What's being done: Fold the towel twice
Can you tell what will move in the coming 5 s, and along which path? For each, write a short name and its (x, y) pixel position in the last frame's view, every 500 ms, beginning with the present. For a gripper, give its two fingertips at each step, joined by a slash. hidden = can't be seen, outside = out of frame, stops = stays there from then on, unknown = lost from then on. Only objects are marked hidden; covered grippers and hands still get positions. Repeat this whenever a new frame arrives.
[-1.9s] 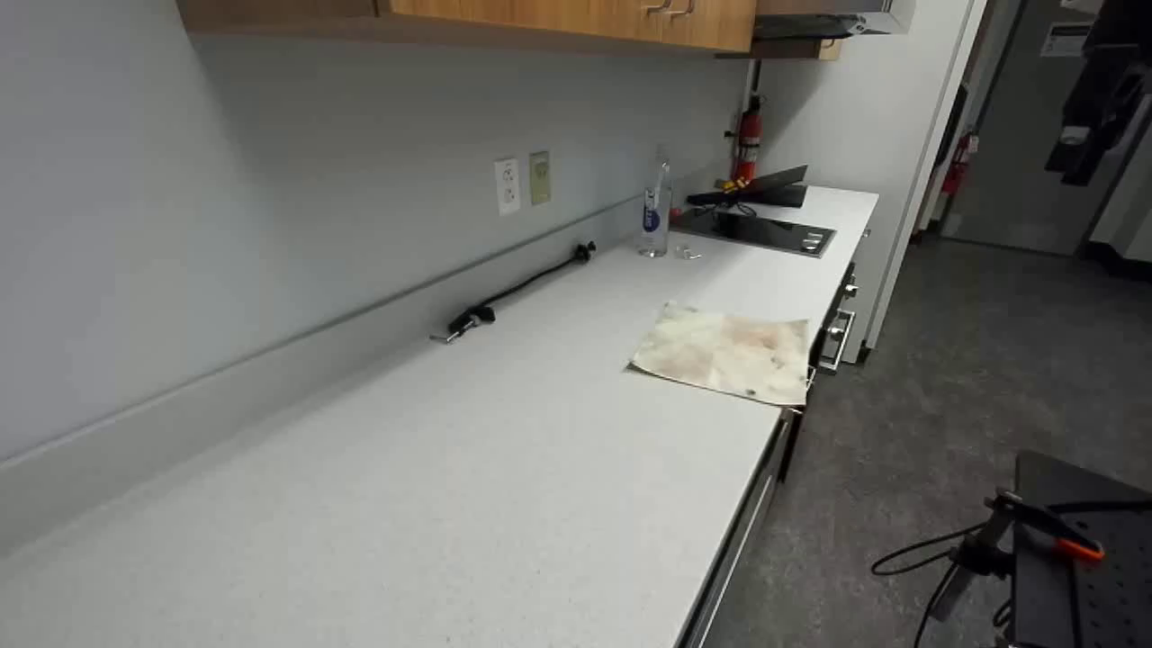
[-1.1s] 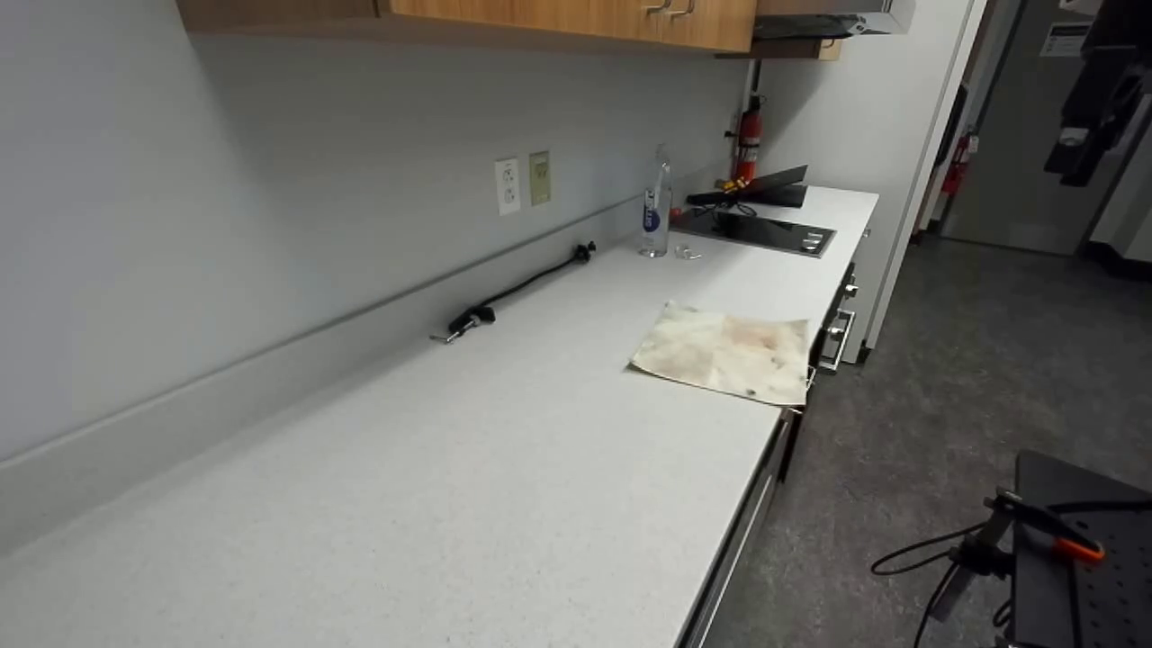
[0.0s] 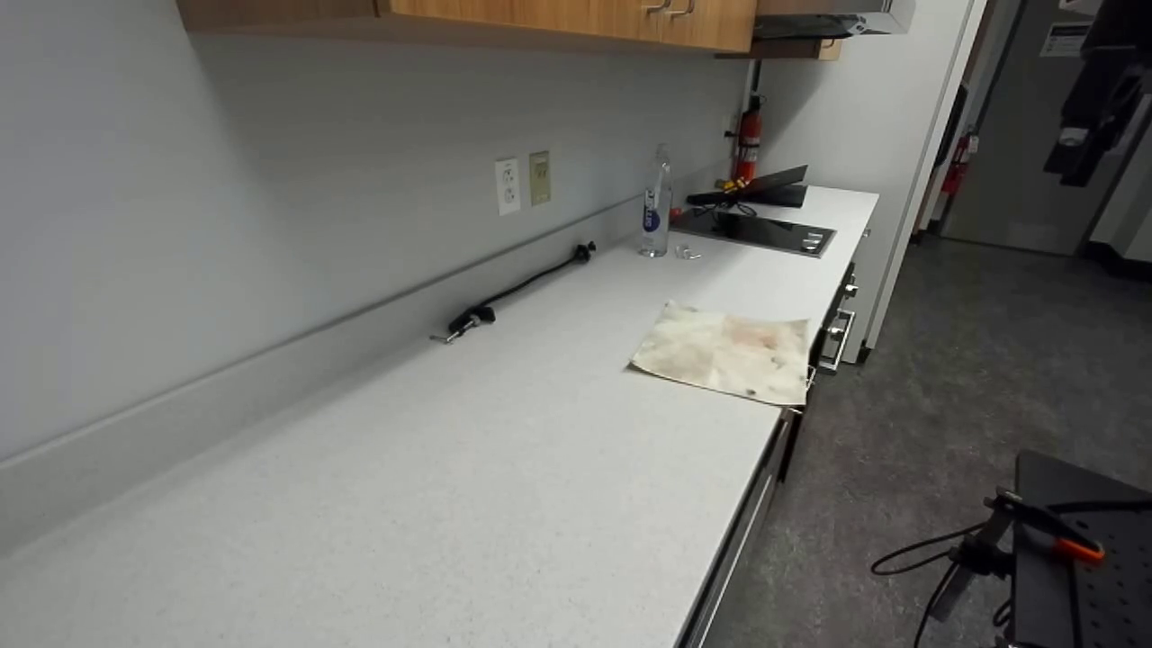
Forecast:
gripper: (1075, 183)/(1060, 172) (1055, 190)/(1037, 183) (1017, 210)/(992, 213) (999, 218)/(970, 221) (916, 224)/(877, 226) (899, 222)/(858, 223) (870, 223)/(827, 224) (857, 245)/(813, 249) (870, 262)/(825, 265) (868, 274)/(823, 279) (848, 297)/(807, 303)

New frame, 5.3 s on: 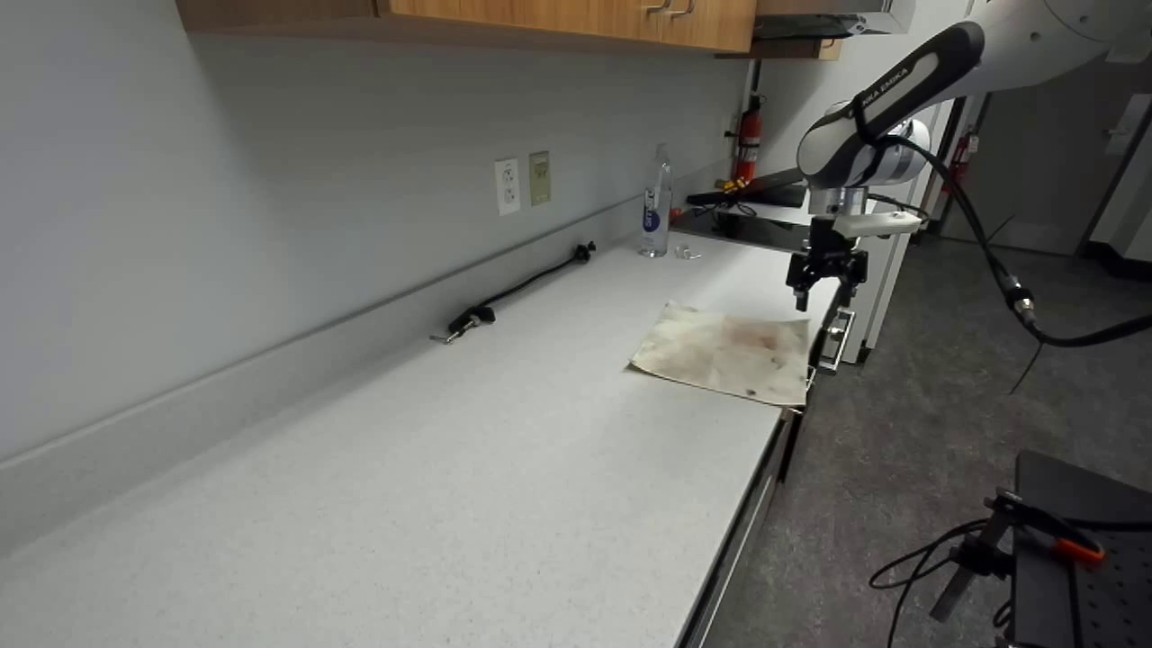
gripper: (845, 305)/(806, 310) (837, 315)/(800, 321) (822, 321)/(785, 328) (819, 325)/(784, 331) (804, 328)/(791, 330) (795, 316)/(795, 316) (794, 296)/(793, 296) (762, 306)/(761, 306) (726, 309)/(726, 309) (709, 314)/(709, 315) (698, 334)/(697, 334)

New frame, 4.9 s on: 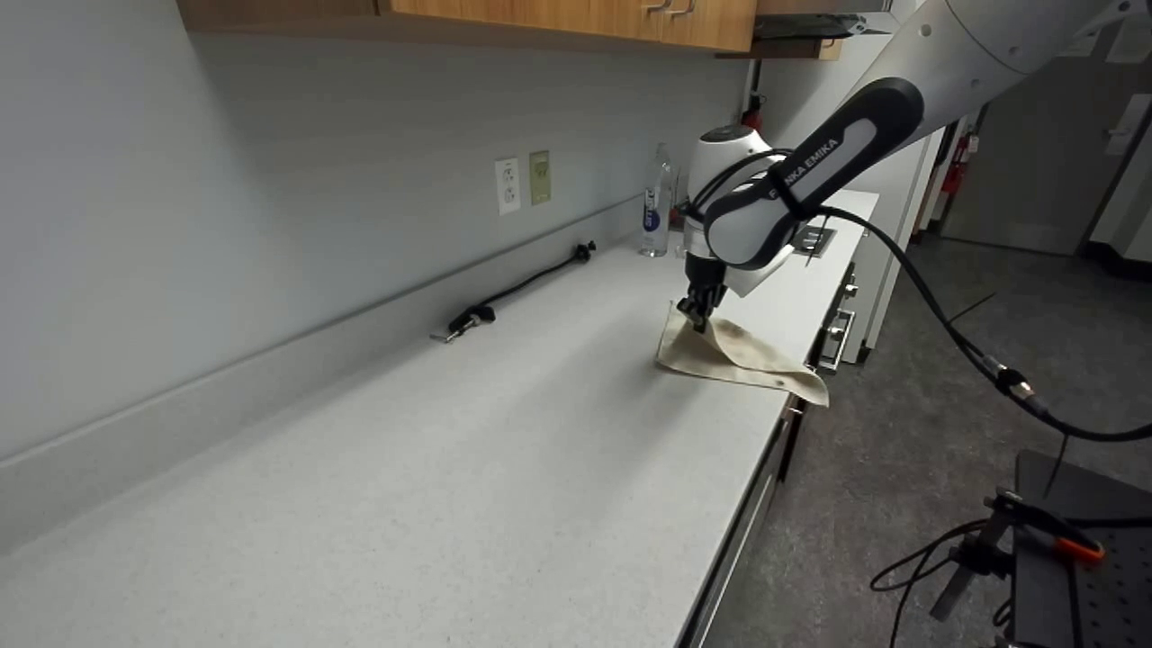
gripper: (701, 330)/(700, 330) (688, 337)/(687, 338) (675, 341)/(675, 341) (681, 334)/(667, 348) (710, 317)/(683, 343) (761, 315)/(734, 339) (822, 330)/(795, 354) (855, 353)/(833, 379) (860, 375)/(843, 404) (840, 376)/(820, 402) (830, 377)/(807, 400)

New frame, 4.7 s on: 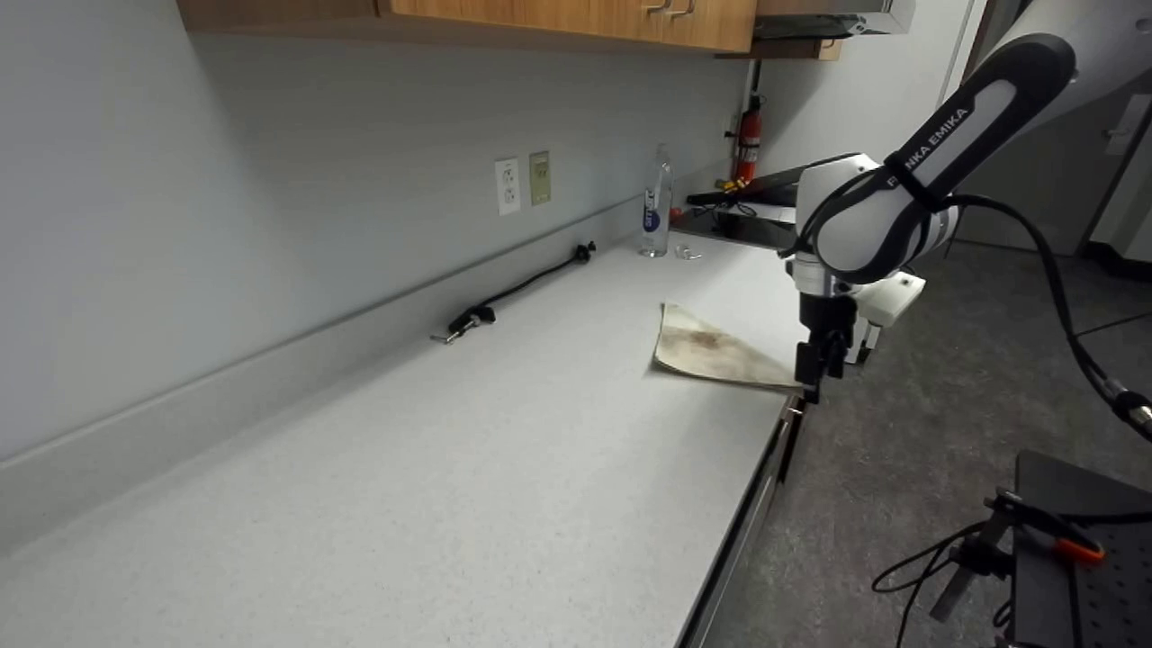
stained cream towel: (722, 353) (722, 353) (722, 353) (722, 353) (724, 353) (735, 353) (749, 354) (748, 352) (733, 346) (725, 344) (722, 345)
gripper: (835, 376)/(814, 400) (829, 377)/(806, 401) (829, 381)/(806, 404) (822, 391)/(807, 406) (813, 397)/(812, 398) (851, 388)/(851, 389) (865, 368)/(865, 369) (807, 332)/(807, 333) (756, 307)/(755, 308) (741, 312)/(740, 313) (725, 308)/(724, 309)

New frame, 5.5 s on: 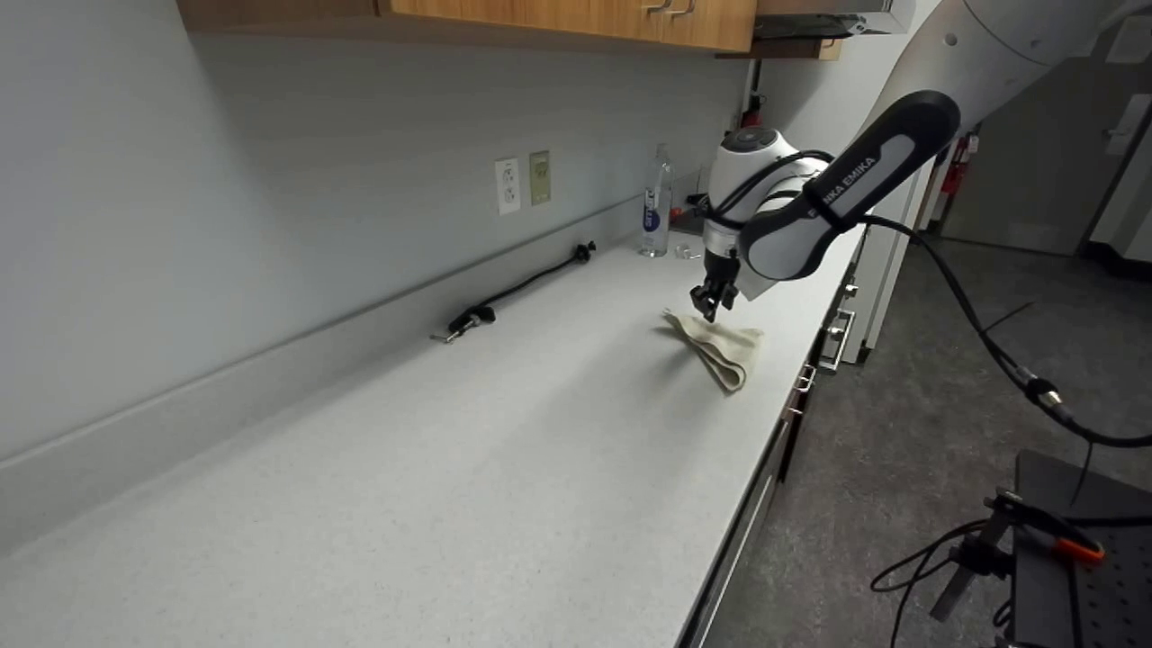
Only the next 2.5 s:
gripper: (726, 306)/(709, 318) (735, 293)/(701, 316) (758, 291)/(723, 314) (783, 262)/(750, 283) (789, 254)/(757, 270) (797, 255)/(767, 268)

